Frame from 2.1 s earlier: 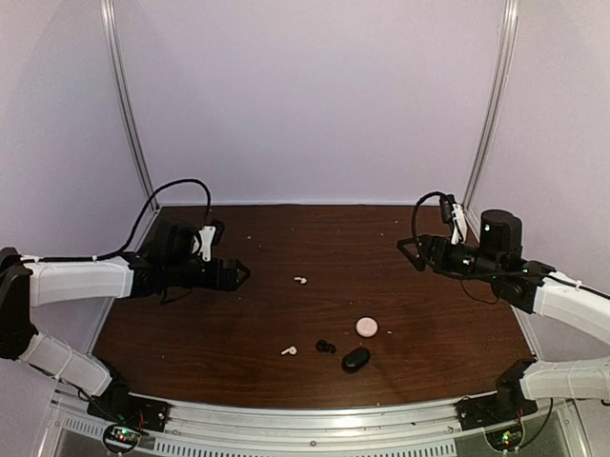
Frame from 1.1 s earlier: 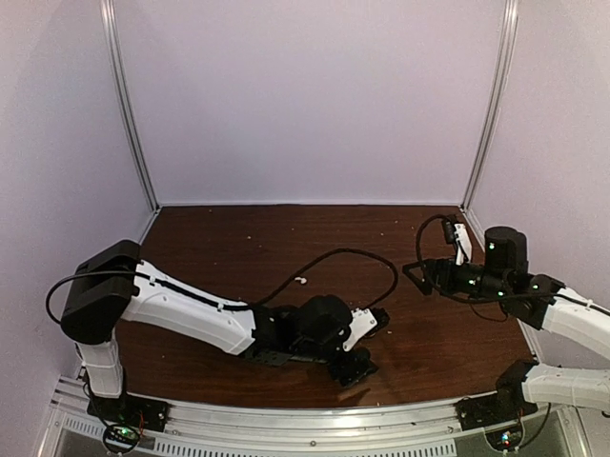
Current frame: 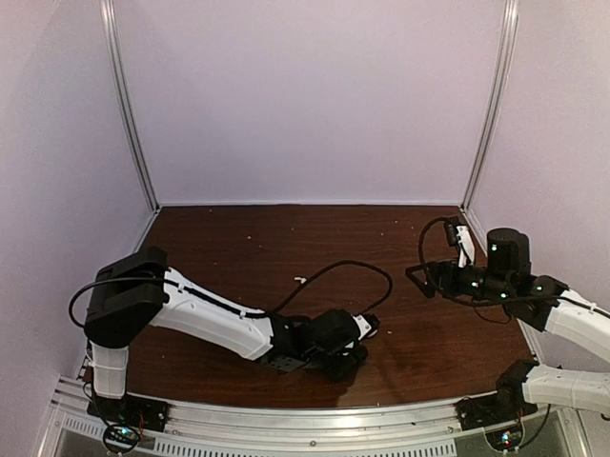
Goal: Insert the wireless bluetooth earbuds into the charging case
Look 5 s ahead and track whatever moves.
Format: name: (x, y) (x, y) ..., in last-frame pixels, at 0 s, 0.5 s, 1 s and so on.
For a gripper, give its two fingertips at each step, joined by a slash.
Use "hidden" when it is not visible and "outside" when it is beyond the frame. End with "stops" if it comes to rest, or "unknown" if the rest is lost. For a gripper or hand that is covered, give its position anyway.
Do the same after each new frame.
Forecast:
black charging case: (355, 358) (341, 336) (335, 310) (333, 304) (332, 300) (330, 309) (323, 333) (317, 353) (317, 363) (314, 353) (316, 333)
robot's left gripper: (346, 349)/(358, 363) (331, 329)/(343, 342) (324, 304)/(338, 317) (323, 299)/(338, 313) (319, 294)/(340, 315) (288, 298)/(309, 348) (308, 316)/(313, 376) (323, 330)/(320, 391) (324, 344)/(319, 390) (319, 336)/(319, 379) (313, 311)/(319, 347)
robot's right gripper: (407, 272)/(432, 267) (397, 280)/(416, 276) (363, 304)/(374, 301) (337, 307)/(346, 306) (330, 301)/(333, 301) (332, 303)/(334, 302) (325, 331)/(324, 329) (319, 353)/(317, 350) (319, 365)/(316, 363) (319, 352)/(313, 338) (362, 305)/(369, 272)

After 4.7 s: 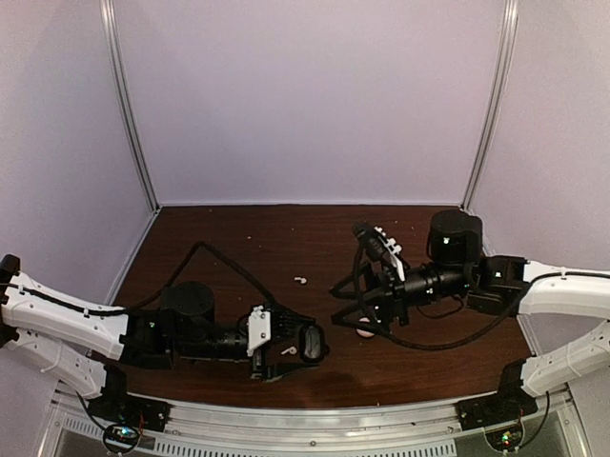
black charging case: (312, 344) (319, 325) (314, 312) (317, 314) (319, 320) (331, 315) (347, 282) (340, 304) (336, 312) stops
robot's left gripper: (314, 323)/(317, 363) (319, 307)/(325, 339) (314, 299)/(321, 321) (317, 304)/(324, 322) (319, 308)/(327, 323) (305, 285)/(315, 313) (305, 300)/(307, 342) (325, 311)/(325, 342) (329, 313)/(329, 336) (329, 312)/(330, 330) (328, 318)/(329, 333)
robot's right gripper: (333, 319)/(330, 294) (364, 309)/(377, 271) (339, 337)/(354, 298) (323, 331)/(335, 299) (318, 326)/(322, 311) (325, 313)/(331, 300) (345, 290)/(351, 277) (338, 316)/(340, 302) (334, 321)/(336, 308) (334, 321)/(336, 308) (344, 330)/(348, 290)

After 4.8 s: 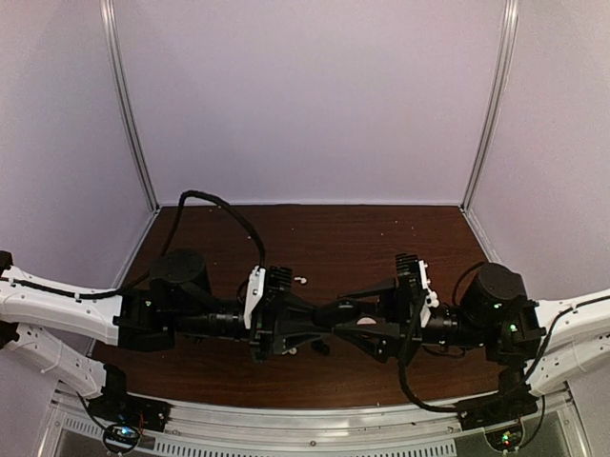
black charging case: (335, 313) (333, 322) (336, 330) (337, 331) (337, 331) (337, 329) (339, 325) (340, 325) (339, 323) (340, 320) (361, 314)
robot's left gripper: (329, 315)/(330, 331) (324, 324)/(324, 337) (329, 334)/(327, 348) (328, 335)/(327, 348) (328, 334)/(327, 347) (328, 333)/(327, 347) (328, 329)/(327, 345) (324, 305)/(325, 339) (322, 300)/(327, 326) (308, 278)/(317, 302) (284, 281)/(296, 302)
robot's right gripper: (335, 329)/(339, 299) (339, 346)/(343, 304) (326, 352)/(328, 326) (333, 344)/(334, 319) (330, 348)/(330, 327) (332, 346)/(332, 328) (333, 340)/(333, 328) (335, 339)/(335, 327) (335, 338)/(335, 326) (334, 340)/(335, 329) (360, 328)/(361, 319)

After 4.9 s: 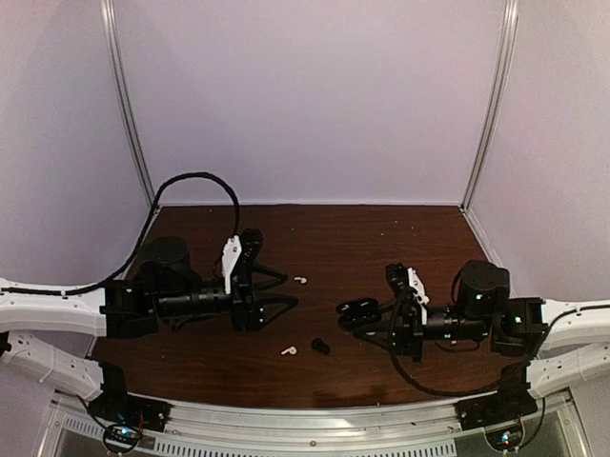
black charging case: (359, 315) (373, 309) (384, 305) (387, 304) (389, 304) (389, 305) (386, 307) (371, 321) (354, 331) (347, 337) (350, 336)
black earbud: (317, 344) (317, 344) (317, 344) (317, 344) (318, 344) (315, 342) (304, 333) (302, 320) (322, 337) (340, 348) hidden
robot's left gripper: (286, 277)/(297, 300) (290, 309)/(300, 319) (302, 323)/(309, 328) (308, 334)/(315, 338) (314, 337)/(321, 342) (321, 340)/(323, 341) (302, 330)/(303, 331) (296, 297)/(297, 299) (316, 342)/(316, 345) (332, 345)/(332, 348) (336, 340)/(337, 342)
robot's right gripper: (354, 332)/(355, 322) (376, 323)/(377, 315) (378, 322)/(379, 314) (381, 321)/(382, 313) (384, 321)/(384, 312) (384, 322)/(385, 313) (381, 324)/(382, 315) (369, 336)/(369, 327) (348, 355)/(347, 344) (344, 358)/(343, 347) (346, 361)/(345, 350)

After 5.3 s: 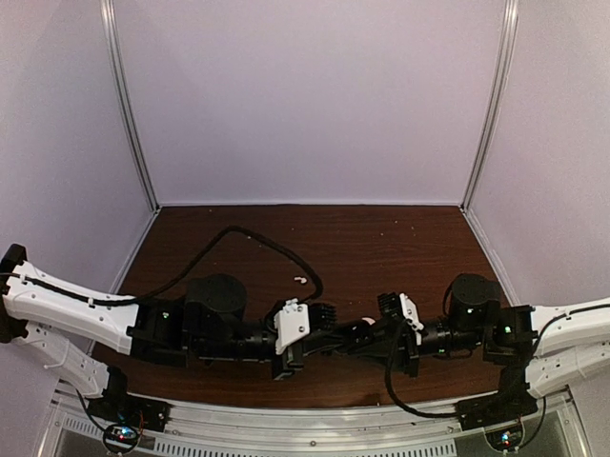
black charging case: (352, 335) (355, 334) (358, 334) (358, 334) (362, 332) (374, 326) (383, 323) stops
black earbud: hidden hidden hidden (356, 340) hidden (373, 332) (381, 328) stops
robot's left gripper: (341, 339)/(341, 341) (345, 339)/(346, 342) (340, 328)/(343, 342) (339, 331)/(340, 338) (341, 333)/(343, 344) (292, 287)/(299, 307) (309, 325)/(311, 335) (323, 331)/(324, 339) (329, 340)/(330, 348) (331, 344)/(331, 350) (329, 347)/(329, 351)
robot's right gripper: (349, 354)/(349, 342) (352, 355)/(352, 344) (353, 352)/(353, 341) (353, 353)/(353, 341) (354, 354)/(354, 343) (370, 341)/(371, 331) (378, 343)/(378, 332) stops

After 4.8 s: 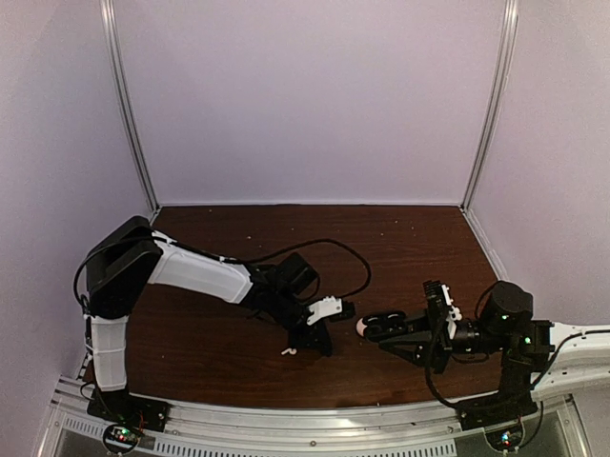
black charging case: (384, 326) (384, 326) (384, 326) (365, 330) (349, 337) (345, 340) (346, 339) (349, 336) stops
black earbud: (380, 330) (380, 330) (380, 330) (361, 336) hidden hidden hidden hidden hidden hidden hidden
black earbud: (326, 350) (325, 352) (319, 353) (316, 327) (332, 322) (349, 331) hidden hidden hidden hidden hidden
robot's left gripper: (329, 347)/(330, 351) (328, 349)/(328, 354) (322, 353)/(322, 354) (306, 301)/(306, 303) (333, 330)/(333, 332) (344, 330)/(344, 332) (350, 333)/(350, 335) (356, 332)/(356, 335) (352, 324)/(353, 336) (348, 320)/(349, 327) (356, 323)/(356, 325)
robot's right gripper: (380, 344)/(379, 333) (380, 344)/(379, 334) (380, 344)/(379, 334) (361, 351)/(361, 341) (341, 353)/(341, 342) (339, 356)/(339, 345) (339, 354)/(339, 343) (343, 353)/(343, 341) stops

